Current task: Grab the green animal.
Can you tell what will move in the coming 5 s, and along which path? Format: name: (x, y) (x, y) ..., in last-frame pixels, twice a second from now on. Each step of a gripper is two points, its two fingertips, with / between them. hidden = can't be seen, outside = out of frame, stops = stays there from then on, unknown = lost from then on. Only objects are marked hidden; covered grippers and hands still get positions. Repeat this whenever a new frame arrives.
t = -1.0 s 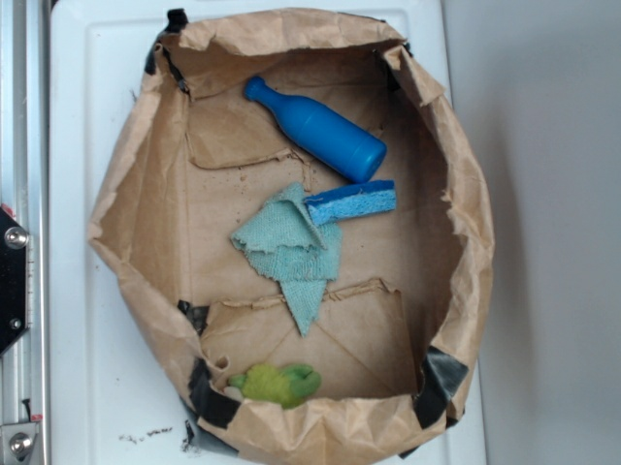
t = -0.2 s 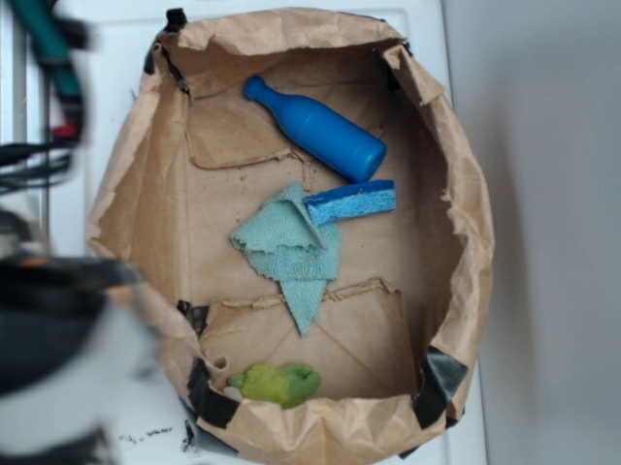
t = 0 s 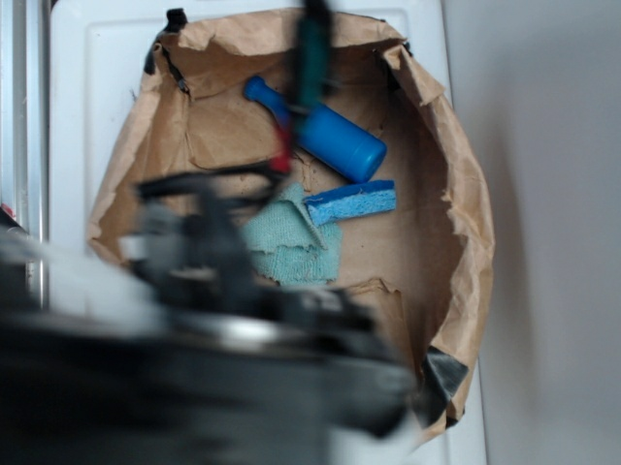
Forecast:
green plush animal: hidden (275, 385) (275, 385) (275, 385) (275, 385) (275, 385) (275, 385) (275, 385) (275, 385) (271, 393) (267, 401)
robot's right gripper: (236, 296)/(279, 442) (333, 231)/(395, 329) (286, 240)/(333, 332) (239, 306)/(274, 396) (233, 308)/(270, 396) (233, 307)/(271, 395) (267, 320)/(305, 403) (274, 342)/(309, 423) (237, 390)/outside (238, 420)/outside (262, 439)/outside

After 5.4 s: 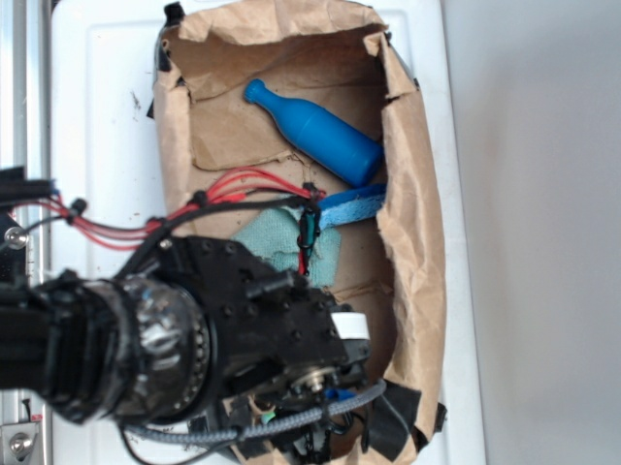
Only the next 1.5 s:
green plush animal: (264, 407) (258, 397) (268, 362) (280, 309)
robot's right gripper: (271, 439)/outside (261, 439)/outside (310, 344)/(342, 385) (333, 274)/(376, 316)

